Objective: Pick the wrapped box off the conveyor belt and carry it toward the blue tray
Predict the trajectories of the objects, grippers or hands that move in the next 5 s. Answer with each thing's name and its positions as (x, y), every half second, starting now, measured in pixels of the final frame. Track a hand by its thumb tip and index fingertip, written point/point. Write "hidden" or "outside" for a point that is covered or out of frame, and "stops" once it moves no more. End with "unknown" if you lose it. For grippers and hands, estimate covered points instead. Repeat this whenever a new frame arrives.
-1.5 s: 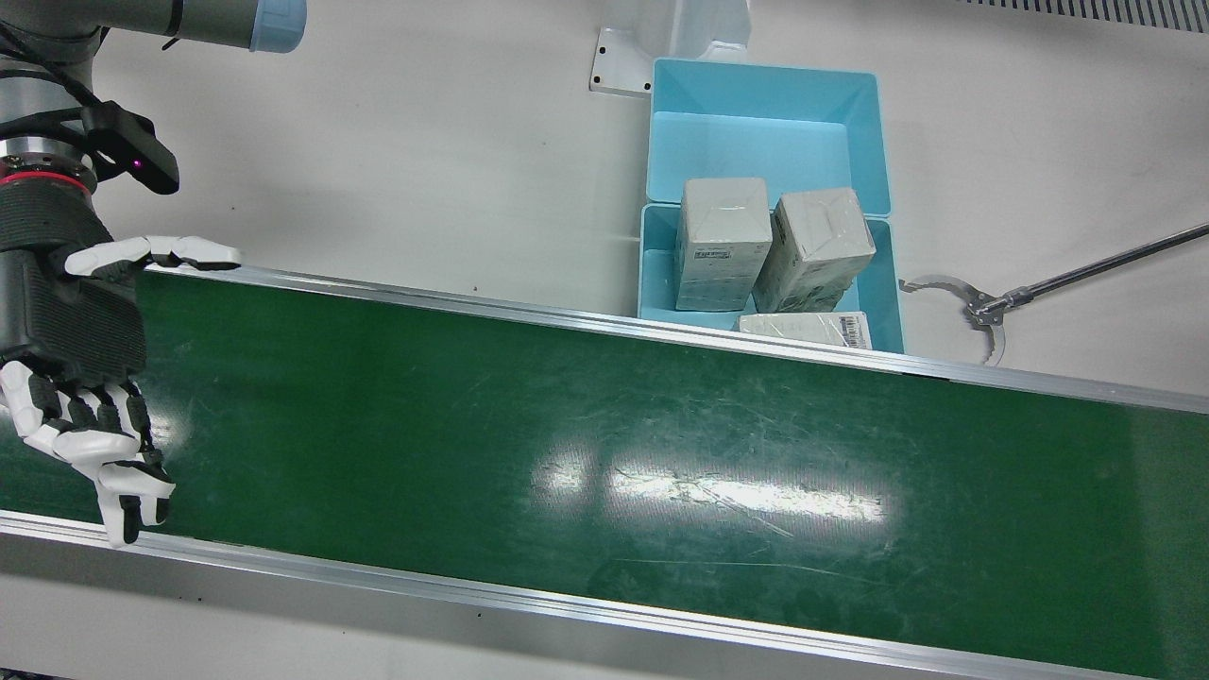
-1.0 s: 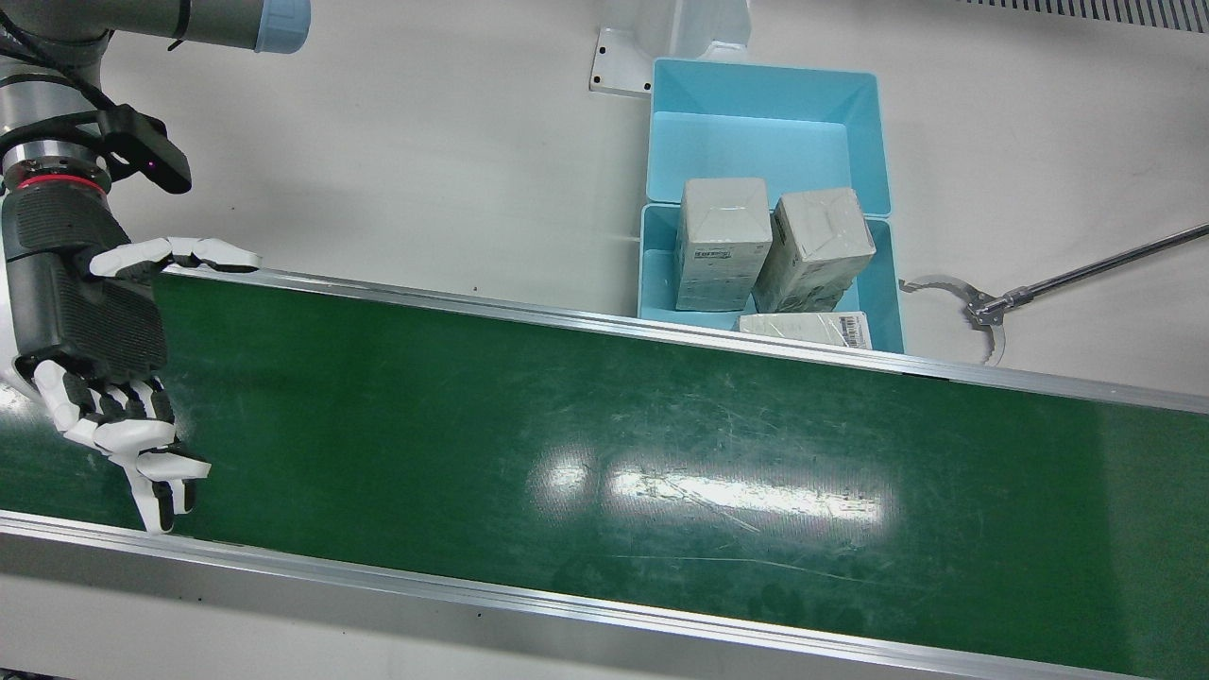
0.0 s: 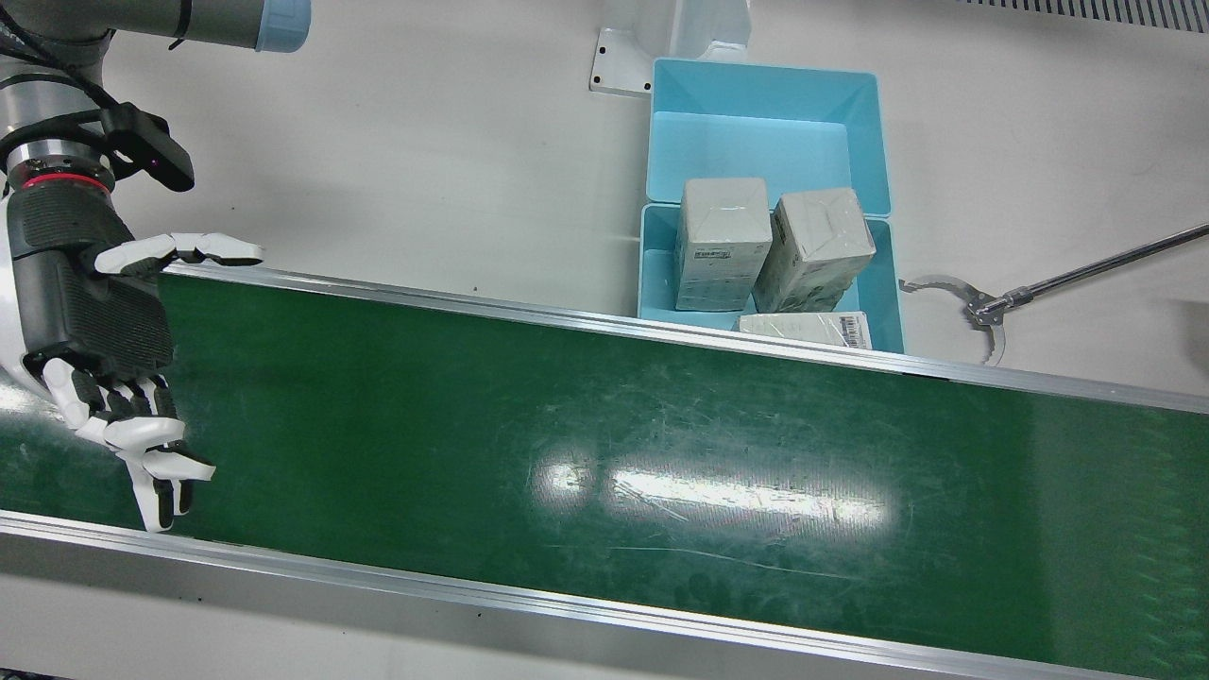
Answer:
plastic-wrapped white box: hidden hidden hidden hidden hidden (1207, 514) (1207, 511) (1207, 506) (1201, 501) (1173, 497) (1144, 492)
five-fingered robot hand: (263, 253)/(185, 429) (261, 256)/(186, 426) (259, 260)/(187, 424) (255, 248)/(182, 409) (249, 232)/(175, 391) (243, 216)/(168, 374) (231, 195)/(159, 370) (224, 183)/(152, 374) (229, 199)/(153, 378) (226, 201)/(147, 377) (222, 204)/(141, 376)

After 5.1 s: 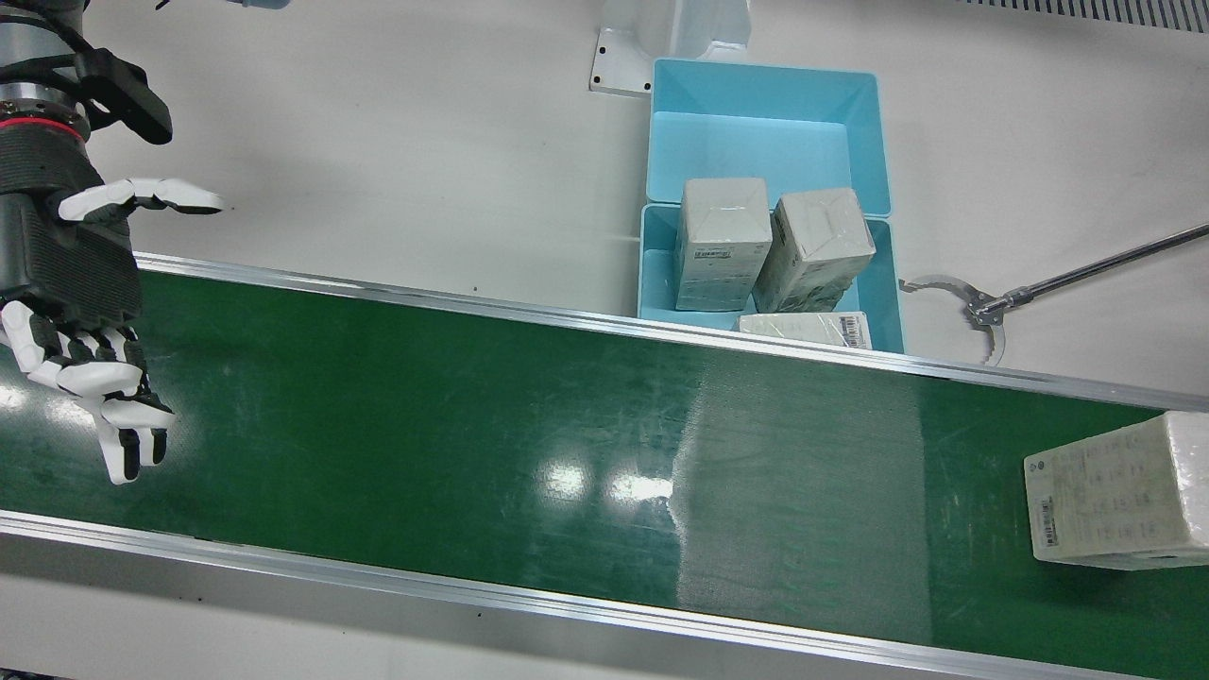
plastic-wrapped white box: (1139, 491) (1107, 486) (1074, 481) (1037, 475) (999, 470) (960, 464) (921, 459) (881, 453) (842, 447) (801, 441) (761, 435)
five-fingered robot hand: (221, 204)/(140, 376) (216, 201)/(131, 374) (209, 197)/(119, 369) (191, 186)/(95, 350) (198, 190)/(103, 357) (213, 199)/(122, 372) (228, 209)/(142, 386) (232, 210)/(147, 393) (232, 208)/(147, 397) (232, 210)/(148, 396) (241, 216)/(160, 399)

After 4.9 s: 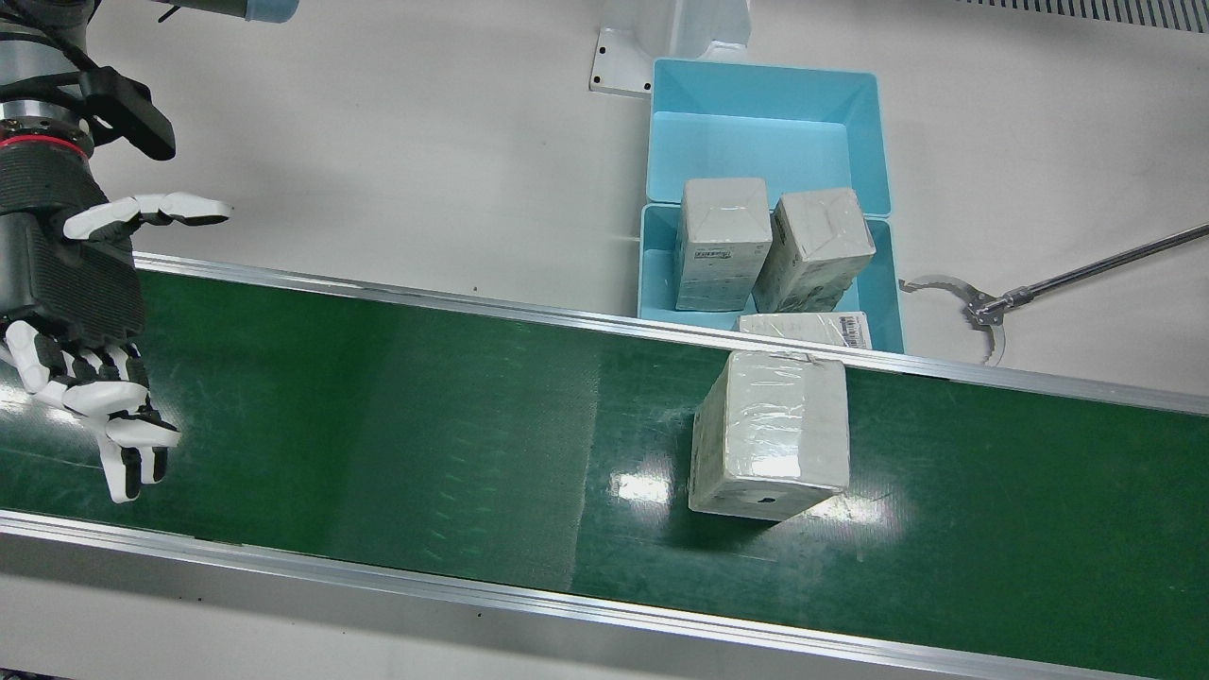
plastic-wrapped white box: (771, 436) (729, 430) (687, 424) (644, 418) (600, 412) (556, 406) (515, 401) (474, 396) (434, 390) (407, 367) (419, 296)
five-fingered robot hand: (232, 212)/(149, 395) (267, 232)/(194, 411) (302, 252)/(239, 427) (317, 265)/(261, 433) (329, 276)/(275, 431) (357, 289)/(304, 433) (374, 295)/(323, 438) (389, 300)/(341, 444) (389, 298)/(353, 445) (392, 272)/(365, 428) (402, 178)/(376, 359)

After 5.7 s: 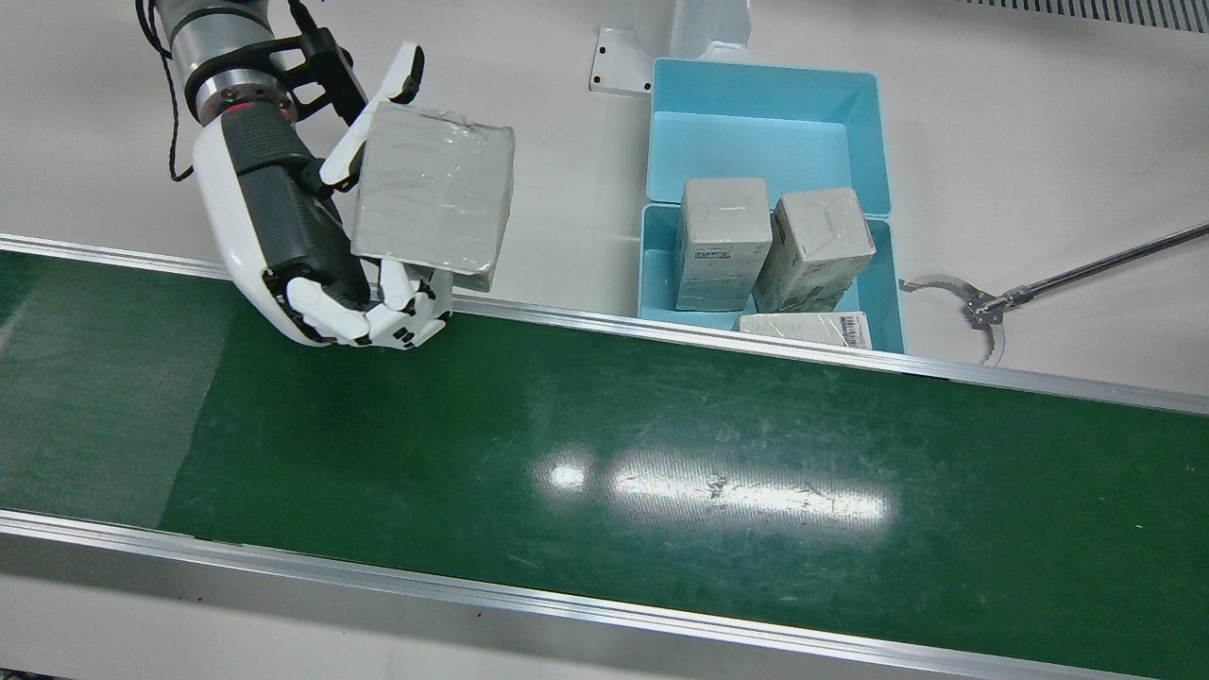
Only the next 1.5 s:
plastic-wrapped white box: (435, 196) (657, 228) (880, 259) (1024, 280)
five-fingered robot hand: (416, 47)/(391, 263) (548, 69)/(542, 260) (680, 92)/(693, 258) (765, 106)/(790, 257)

